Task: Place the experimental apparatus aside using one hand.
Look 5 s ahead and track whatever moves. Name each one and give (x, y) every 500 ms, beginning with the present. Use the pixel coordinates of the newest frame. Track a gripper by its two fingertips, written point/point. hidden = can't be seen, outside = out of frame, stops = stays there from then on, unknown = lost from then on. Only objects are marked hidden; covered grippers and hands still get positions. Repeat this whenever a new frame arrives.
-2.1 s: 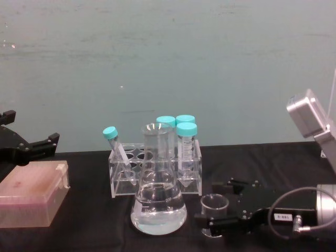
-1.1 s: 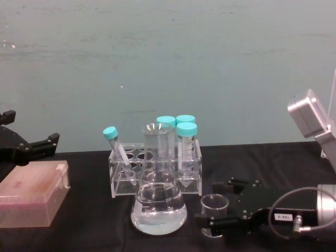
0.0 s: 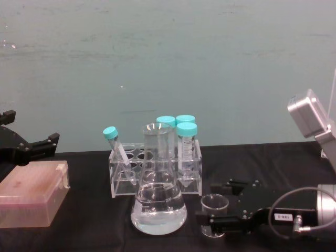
small glass beaker: (214, 215) (215, 214) (215, 214) (216, 210) (223, 199) (241, 178) (262, 163) (275, 157) (284, 151) (292, 147) (297, 146)
robot's right gripper: (198, 216)/(213, 188) (201, 210)/(209, 194) (201, 210)/(209, 194) (202, 207)/(211, 191) (208, 194)/(218, 180) (227, 174)/(238, 161) (250, 155)/(263, 145) (263, 152)/(278, 144) (272, 144)/(288, 137) (281, 139)/(298, 132) (284, 138)/(301, 131)

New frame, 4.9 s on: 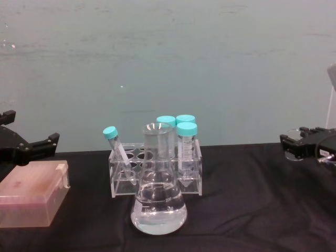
small glass beaker: (296, 145) (301, 148) (306, 151) (309, 152) (309, 153) (308, 153) (308, 153) (307, 156) stops
robot's right gripper: (284, 138)/(301, 131) (287, 141)/(304, 135) (295, 144)/(313, 138) (298, 145)/(316, 140) (298, 146)/(316, 141) (297, 145)/(314, 139) (297, 145)/(315, 140) (293, 147)/(319, 139) (289, 148)/(324, 138) (288, 142)/(323, 131) (278, 127)/(312, 111)

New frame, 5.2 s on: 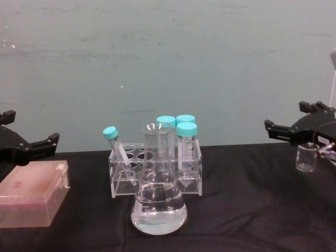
robot's right gripper: (267, 124)/(300, 105) (249, 125)/(279, 104) (229, 141)/(255, 117) (213, 162)/(233, 136) (198, 174)/(214, 144) (184, 174)/(199, 144) (176, 169)/(191, 141) (165, 161)/(181, 134) (152, 157)/(168, 131) (142, 156)/(158, 131) (135, 156)/(152, 130)

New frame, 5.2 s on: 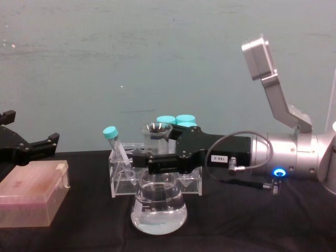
conical flask with clear liquid: (159, 186) (159, 186) (159, 186) (159, 186) (159, 185) (172, 178) (185, 170) (208, 163) (246, 157) (284, 150) (304, 152)
robot's right gripper: (134, 156)/(151, 131) (135, 157)/(152, 131) (135, 156)/(151, 132) (139, 150)/(147, 137) (139, 149)/(147, 137) (141, 145)/(150, 133) (157, 133)/(165, 121) (190, 124)/(199, 114) (234, 117)/(244, 109) (271, 112)/(283, 105) (291, 115)/(304, 108)

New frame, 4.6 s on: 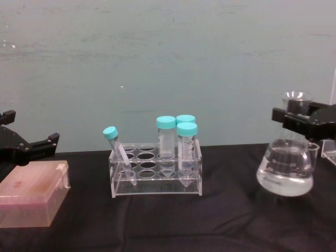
conical flask with clear liquid: (289, 150) (308, 152) (317, 150) (325, 151) (325, 151) (322, 152) (320, 155) stops
robot's right gripper: (276, 112)/(289, 105) (295, 116)/(309, 109) (304, 115)/(317, 108) (313, 116)/(327, 110) (312, 116)/(326, 110) (307, 118)/(321, 111) (306, 121)/(319, 114) (305, 122)/(319, 116) (305, 123)/(319, 116) (298, 127)/(325, 114) (298, 126)/(327, 112)

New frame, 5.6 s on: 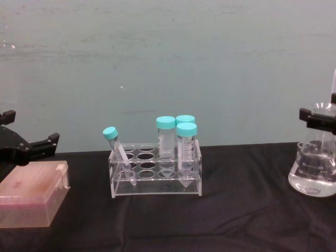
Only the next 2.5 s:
robot's right gripper: (302, 113)/(333, 98) (303, 95)/(334, 78) (292, 84)/(322, 63) (292, 114)/(319, 90) (328, 156)/outside outside

